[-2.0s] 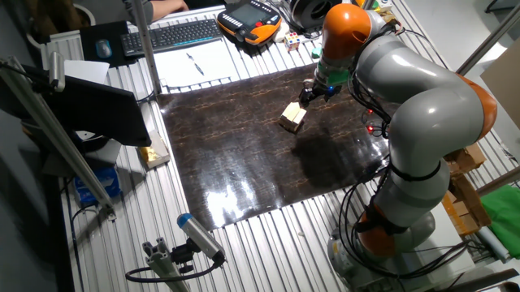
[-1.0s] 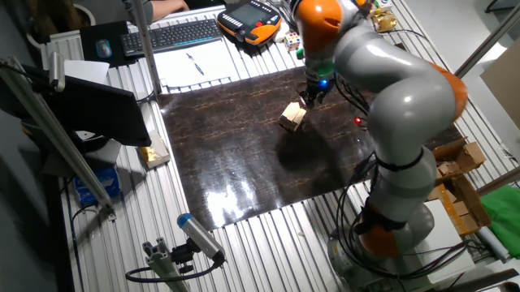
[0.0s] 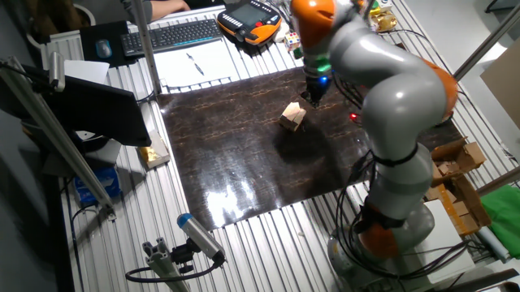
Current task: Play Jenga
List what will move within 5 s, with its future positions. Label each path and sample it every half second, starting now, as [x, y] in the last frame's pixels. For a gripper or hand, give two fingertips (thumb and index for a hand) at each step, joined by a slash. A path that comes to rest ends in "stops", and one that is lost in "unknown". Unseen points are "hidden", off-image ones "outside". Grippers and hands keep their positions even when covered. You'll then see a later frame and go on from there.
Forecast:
gripper: [314, 105]/[314, 105] [314, 105]/[314, 105] [314, 104]/[314, 104] [305, 100]/[308, 99] [301, 97]/[304, 96] [299, 96]/[306, 95] [299, 96]/[306, 95] [298, 96]/[305, 95] [297, 95]/[305, 94] [295, 96]/[302, 95] [293, 98]/[301, 97]

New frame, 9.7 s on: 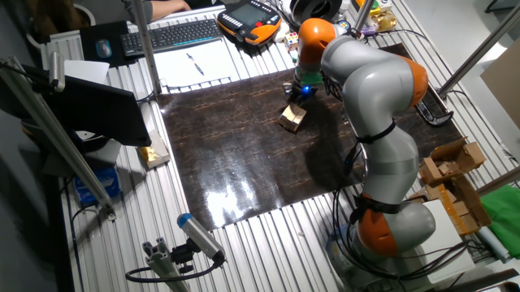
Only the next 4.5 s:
human hand: [182, 10]/[189, 10] [182, 10]/[189, 10] [182, 10]/[189, 10] [182, 10]/[189, 10] [182, 10]/[189, 10] [182, 10]/[189, 10] [183, 10]/[190, 10] [189, 6]/[195, 9] [192, 7]/[195, 13] [193, 11]/[192, 20]
gripper: [291, 104]/[297, 103] [291, 104]/[297, 103] [292, 103]/[298, 102] [293, 102]/[299, 101] [295, 101]/[301, 99] [297, 98]/[305, 96] [300, 95]/[306, 93] [307, 94]/[308, 94] [309, 95]/[309, 95] [308, 99]/[308, 99]

